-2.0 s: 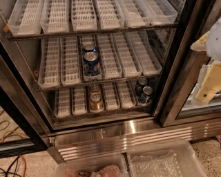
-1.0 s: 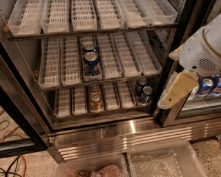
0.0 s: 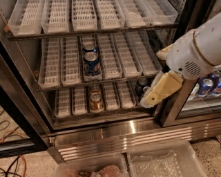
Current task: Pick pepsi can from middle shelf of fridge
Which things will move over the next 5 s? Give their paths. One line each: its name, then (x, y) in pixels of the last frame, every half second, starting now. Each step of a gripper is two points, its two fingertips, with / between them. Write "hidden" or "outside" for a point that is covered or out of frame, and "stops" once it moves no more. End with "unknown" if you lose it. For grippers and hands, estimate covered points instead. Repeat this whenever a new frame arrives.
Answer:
robot gripper: (142, 105)/(156, 54) (118, 103)/(142, 60) (97, 102)/(127, 70) (97, 97)/(128, 67) (93, 97)/(122, 69) (86, 97)/(117, 71) (79, 96)/(114, 74) (77, 92)/(115, 72) (77, 88)/(112, 69) (77, 83)/(108, 66) (80, 80)/(105, 64)

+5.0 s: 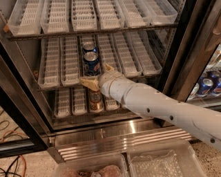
blue pepsi can: (92, 65) (92, 65) (92, 65) (92, 65) (90, 65) (91, 65) (91, 65) (91, 64) (91, 60) (90, 59) (92, 64)
robot gripper: (80, 80)/(105, 64) (80, 80)/(109, 64) (81, 75)/(107, 63) (78, 71)/(102, 59) (79, 68)/(99, 58) (80, 67)/(99, 59) (80, 66)/(100, 59) (81, 66)/(100, 58) (80, 65)/(99, 53) (80, 66)/(98, 51) (81, 73)/(98, 56)

